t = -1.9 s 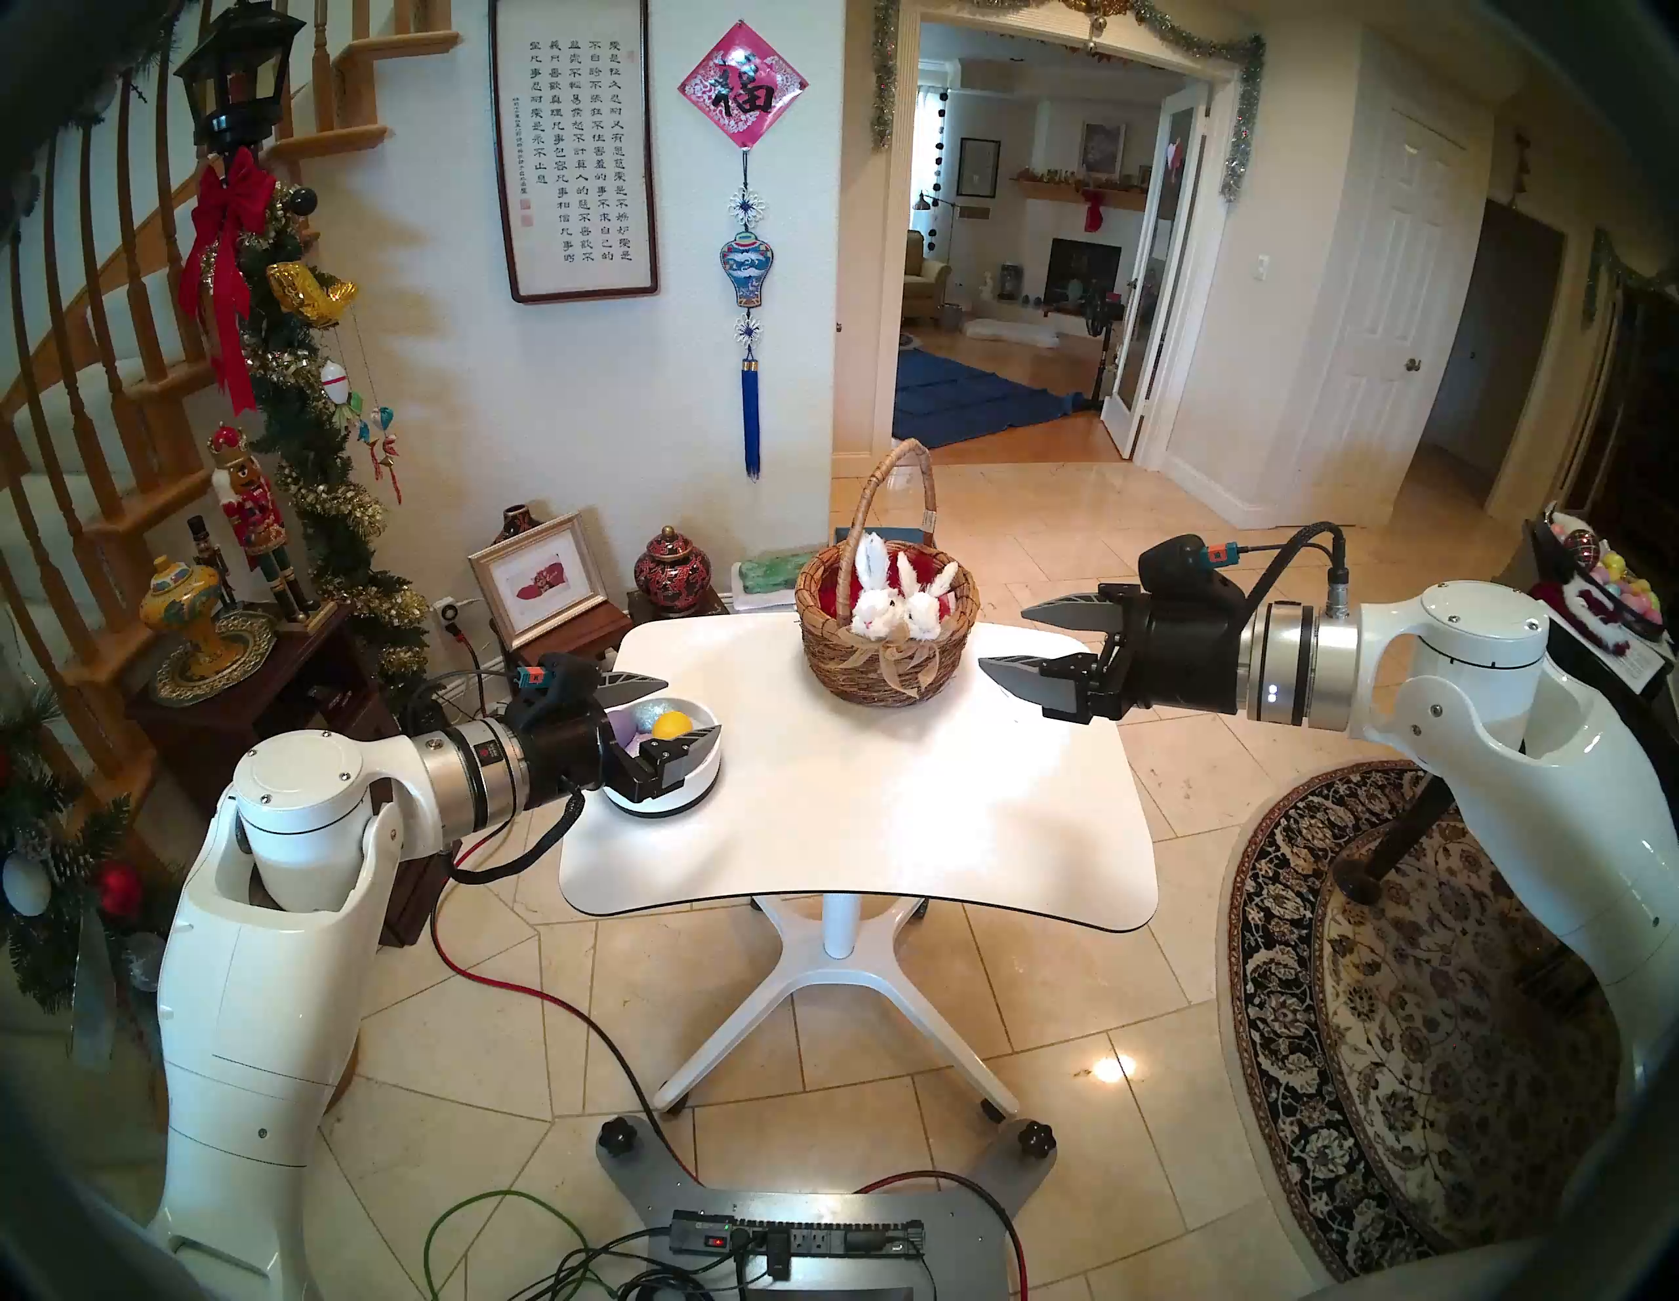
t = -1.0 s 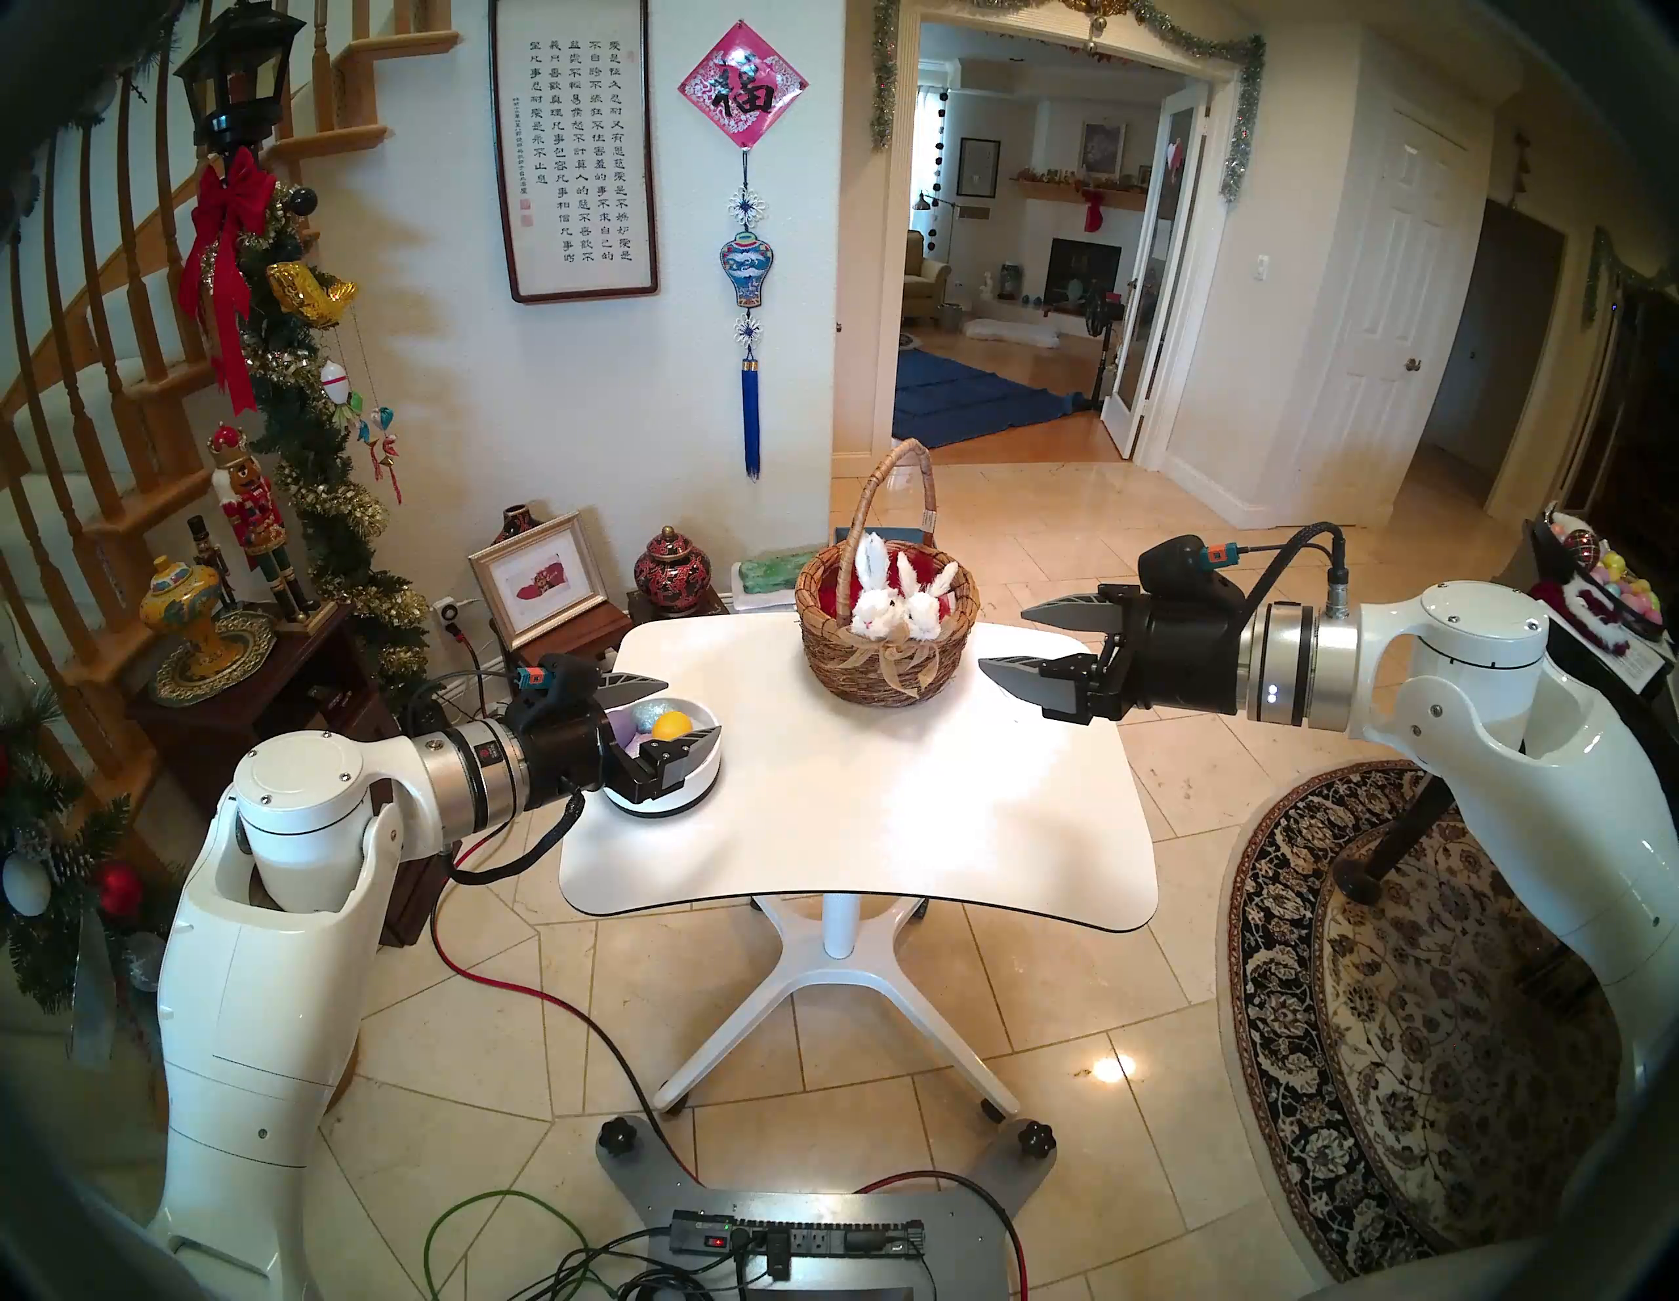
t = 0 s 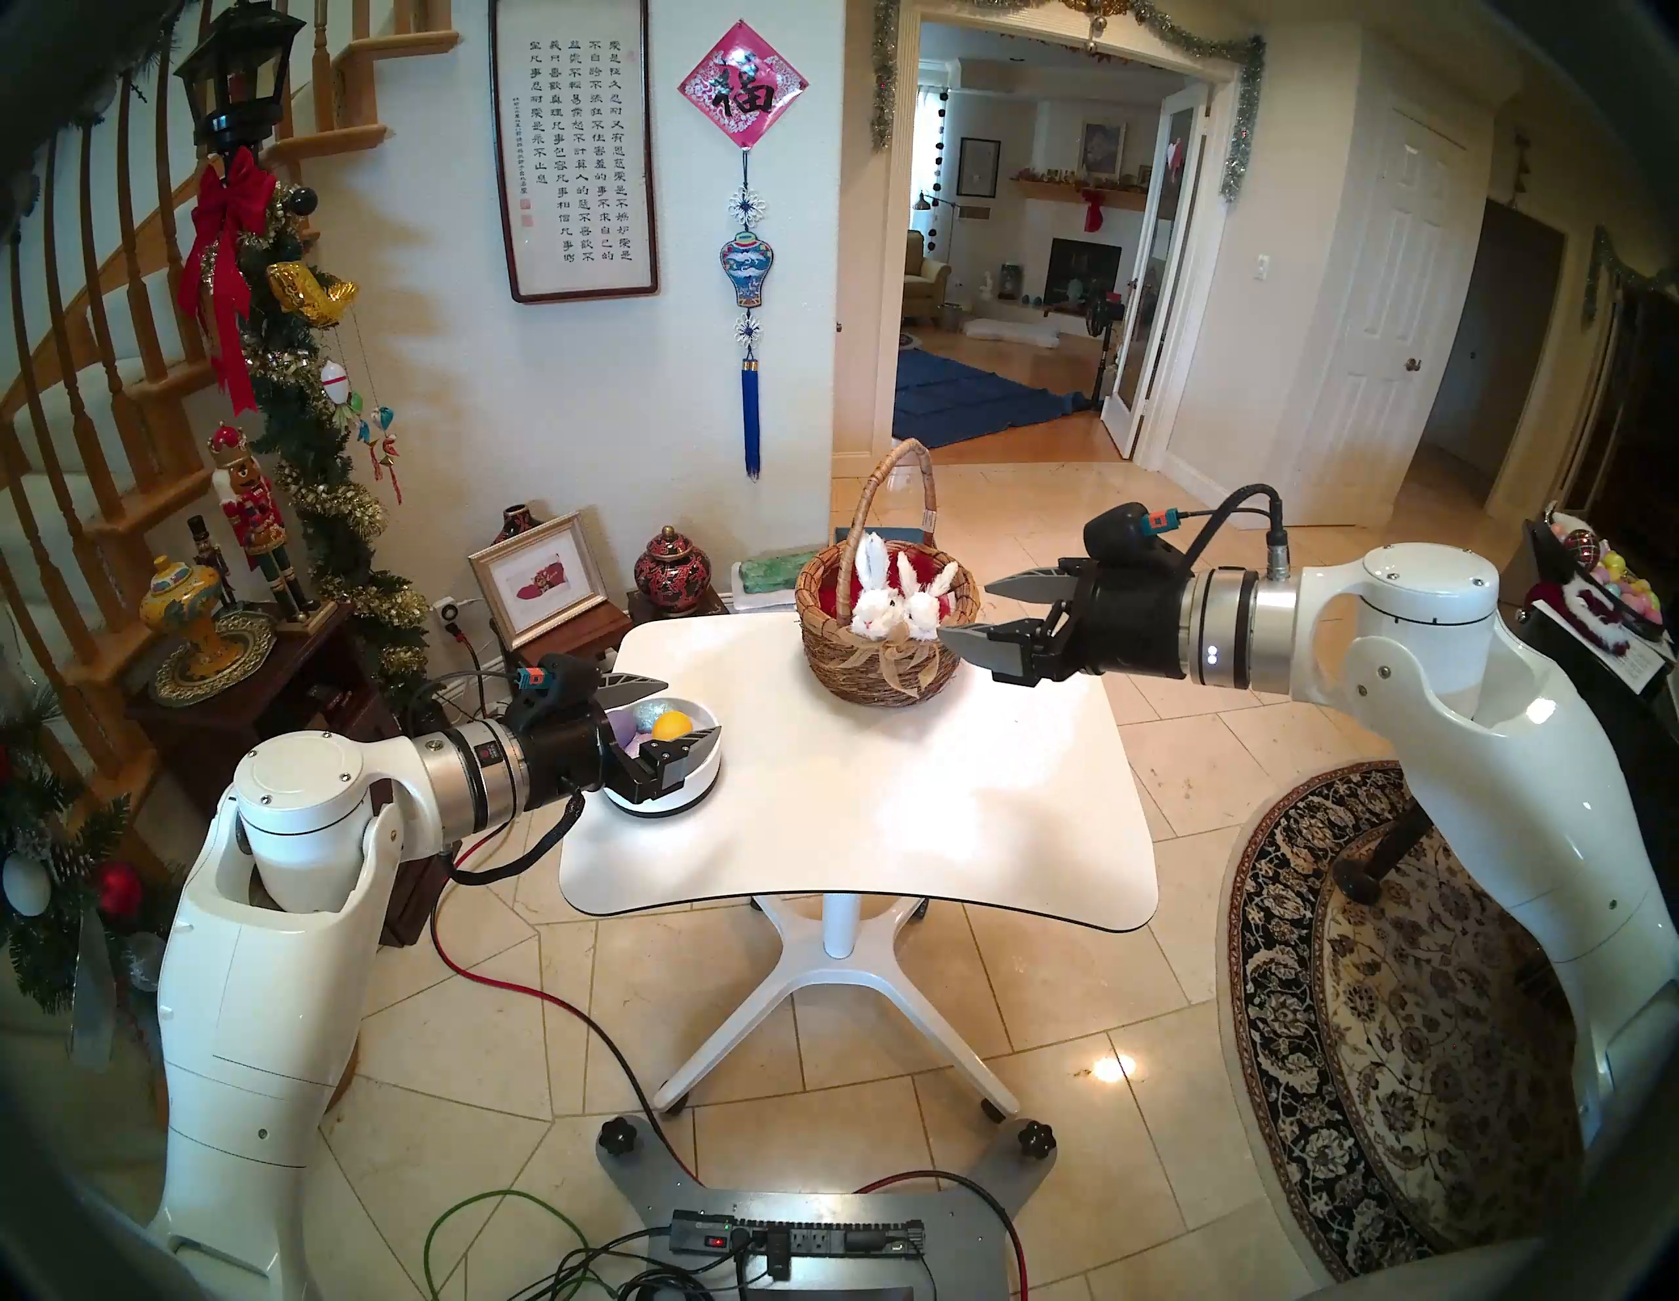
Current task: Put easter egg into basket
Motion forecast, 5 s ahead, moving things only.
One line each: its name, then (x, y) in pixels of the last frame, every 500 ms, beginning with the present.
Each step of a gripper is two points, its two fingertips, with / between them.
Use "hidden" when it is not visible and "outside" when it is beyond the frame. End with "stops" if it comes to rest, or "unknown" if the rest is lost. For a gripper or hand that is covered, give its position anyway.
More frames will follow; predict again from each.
robot's right gripper: (1021, 590)/(979, 631) (988, 554)/(940, 589) (955, 506)/(902, 534) (931, 479)/(875, 498) (932, 471)/(872, 479) (913, 457)/(853, 464) (908, 460)/(847, 470) (906, 453)/(844, 462) (918, 467)/(855, 474) stops

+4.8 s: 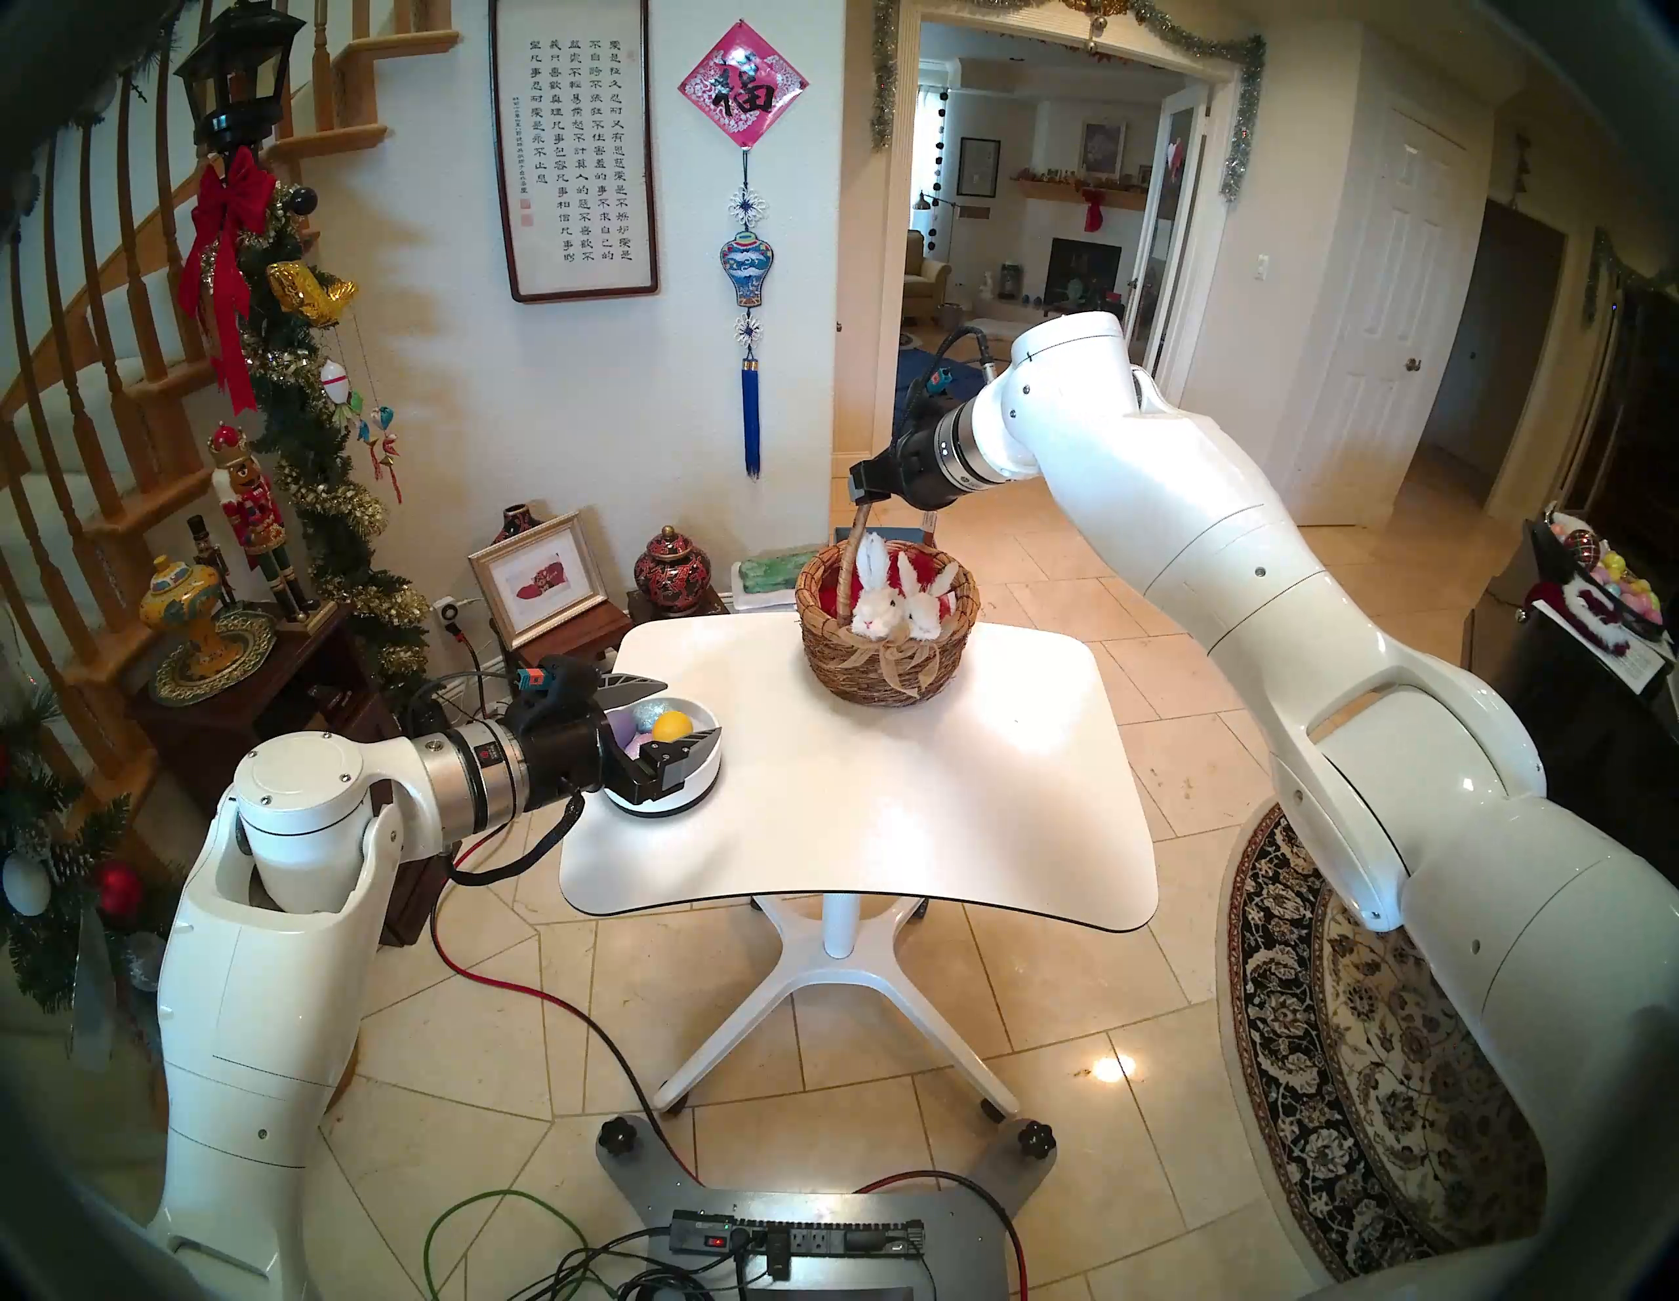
wicker basket with bunnies: (887, 611) (895, 609) (903, 606) (910, 606) (902, 608) (900, 624) (900, 643) (888, 647) (868, 640) (846, 632) (825, 632)
robot's right gripper: (908, 476)/(857, 481) (912, 477)/(862, 481) (917, 479)/(877, 483) (917, 482)/(896, 484) (911, 490)/(909, 491) (917, 506)/(915, 507) (917, 499)/(916, 499) (920, 501)/(919, 502) (895, 495)/(894, 496) (872, 488)/(870, 489) (844, 489)/(842, 490)

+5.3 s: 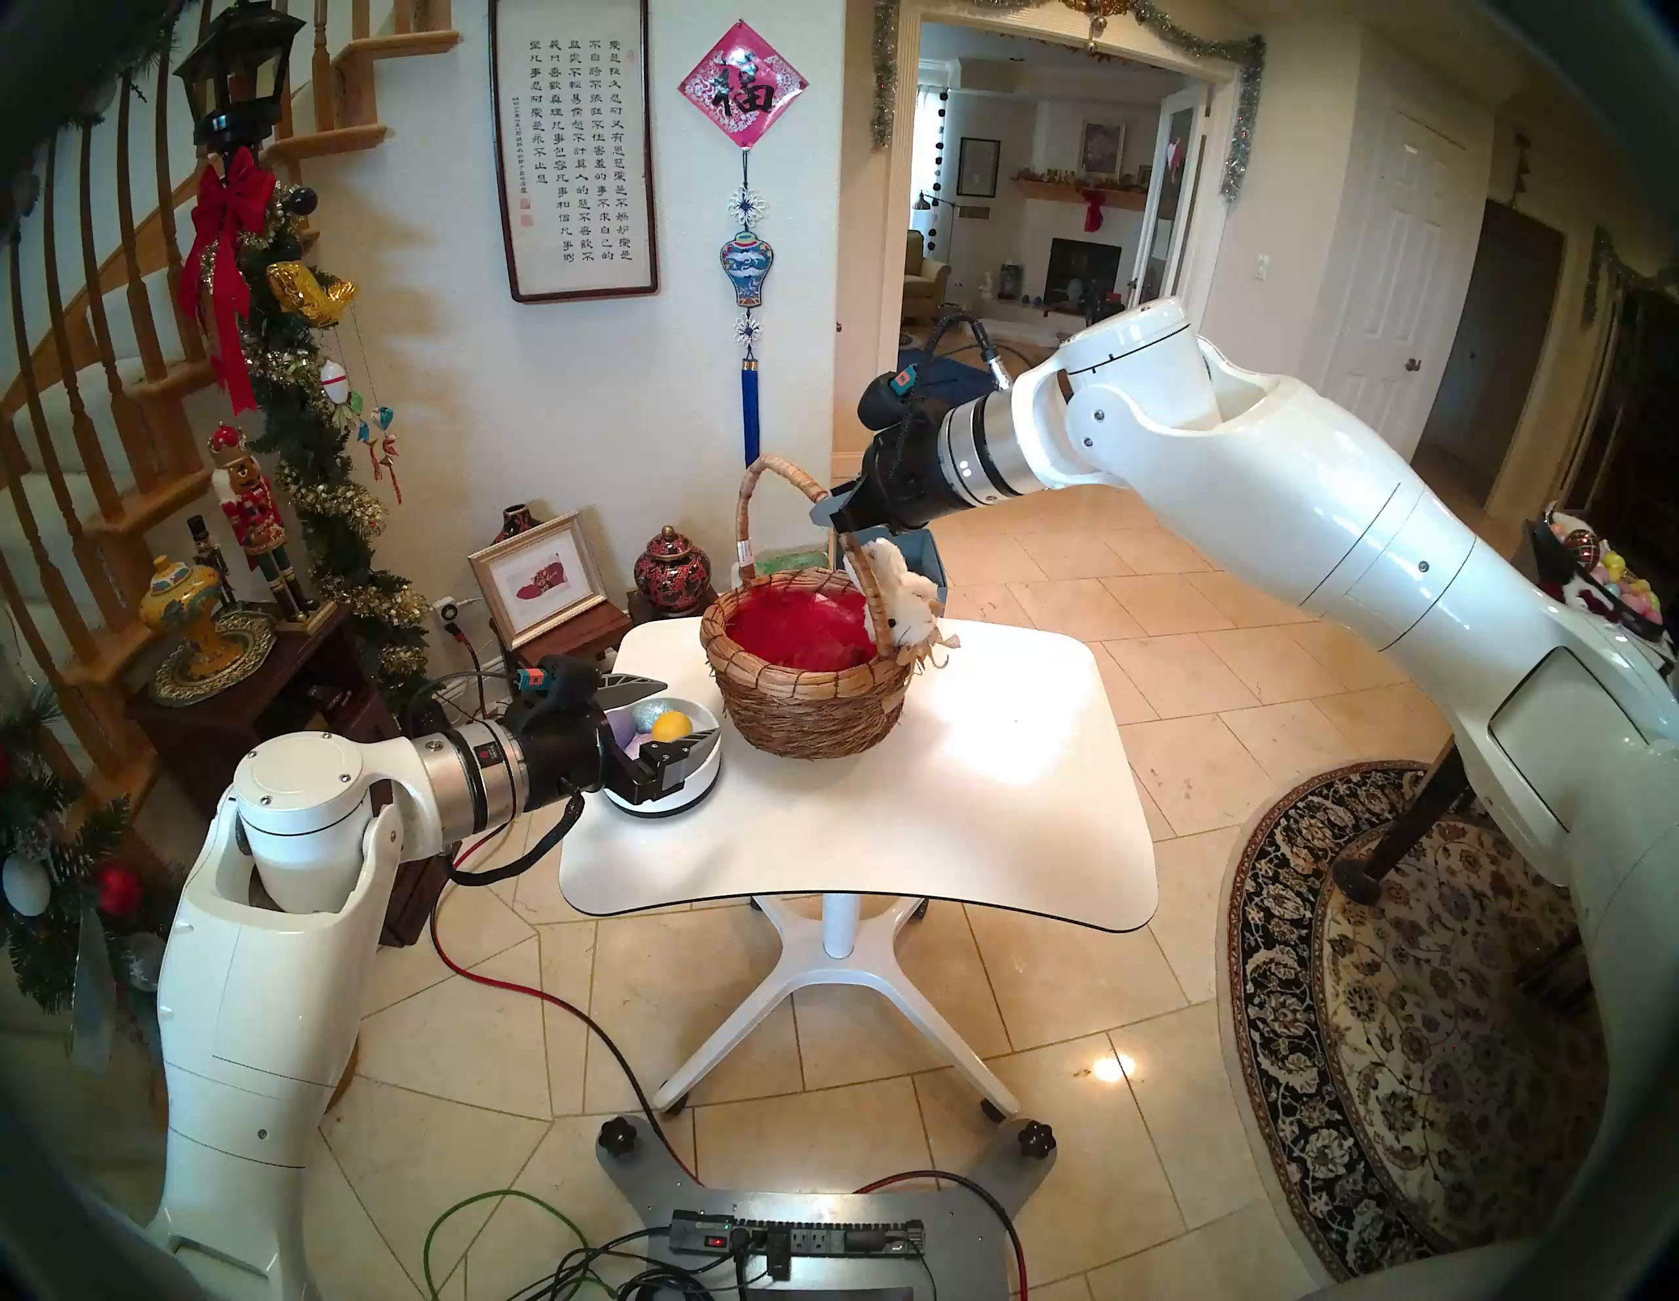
robot's right gripper: (833, 499)/(831, 500) (835, 512)/(834, 513) (840, 528)/(839, 529) (844, 534)/(843, 535) (863, 518)/(814, 551) (868, 498)/(817, 535) (923, 501)/(872, 544) (1004, 547)/(958, 591) (1038, 576)/(999, 630) (1062, 569)/(1024, 626) (1072, 570)/(1033, 624)

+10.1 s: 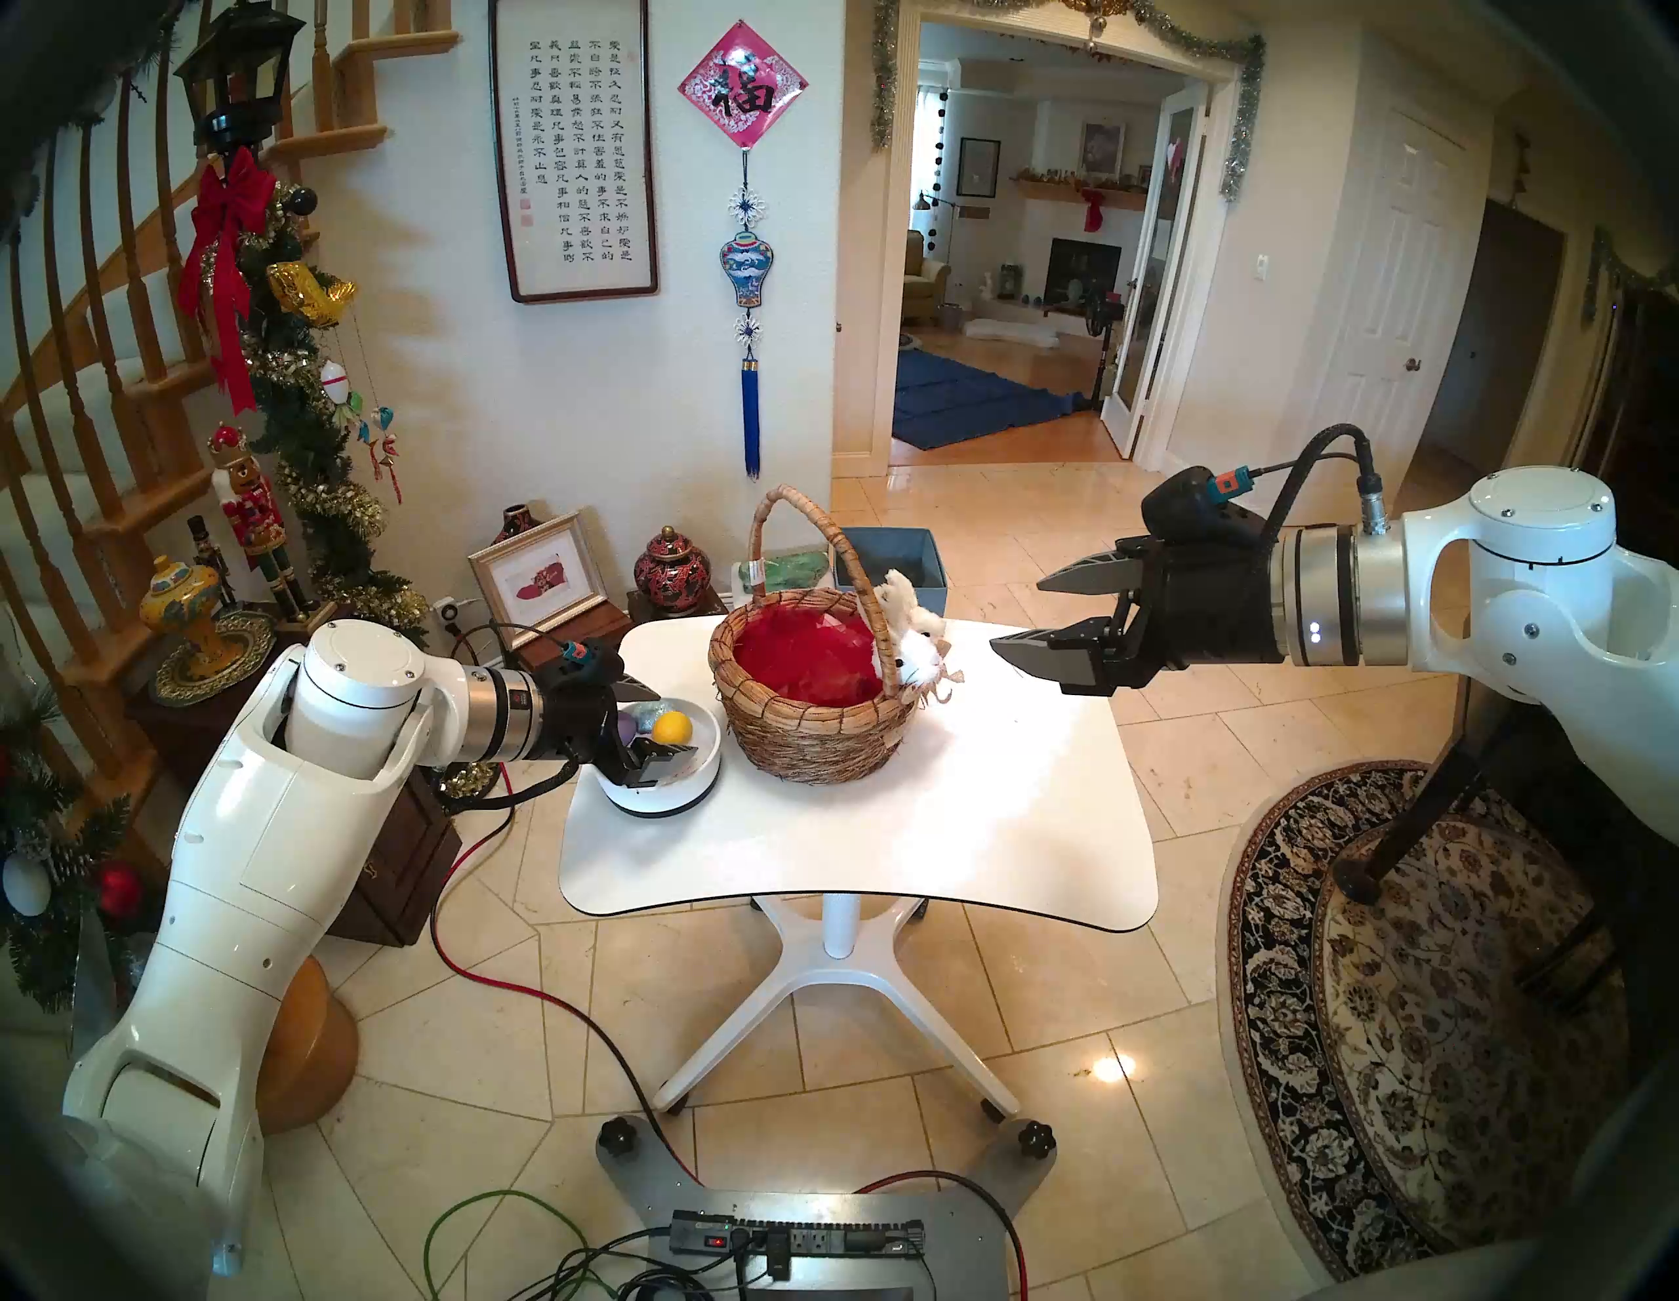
yellow easter egg: (672, 729) (672, 729) (672, 729) (672, 729) (672, 727) (672, 714) (682, 689) (719, 648) (756, 606) (782, 628) (772, 664)
robot's left gripper: (624, 692)/(659, 745) (618, 690)/(654, 743) (620, 693)/(655, 748) (618, 696)/(652, 751) (617, 698)/(649, 749) (624, 709)/(643, 740) (625, 682)/(643, 709) (632, 631)/(651, 659) (705, 596)/(725, 626) (753, 621)/(774, 651) (751, 617)/(781, 657)

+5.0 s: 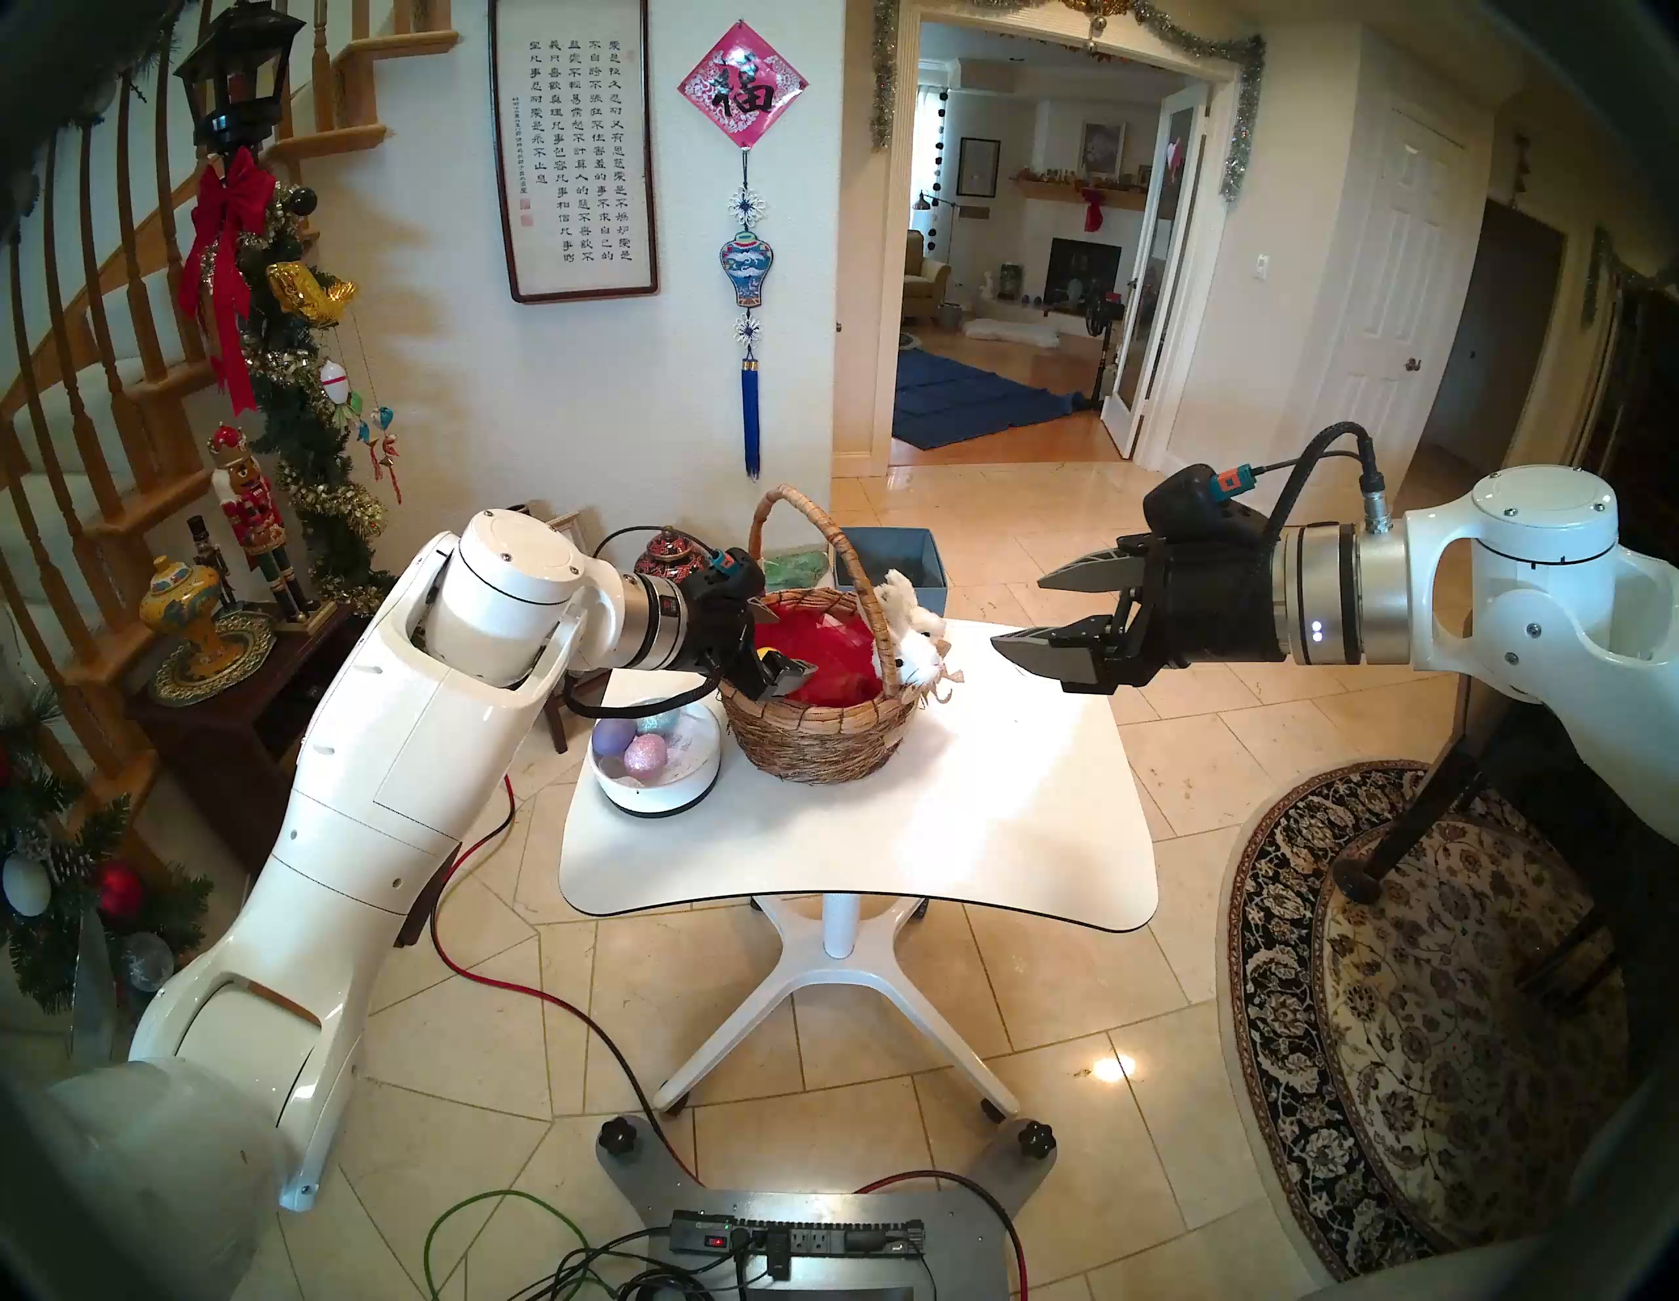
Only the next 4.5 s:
robot's left gripper: (750, 615)/(781, 657) (714, 570)/(758, 624) (621, 594)/(669, 648) (562, 648)/(619, 694) (541, 688)/(602, 727) (542, 713)/(602, 748) stops

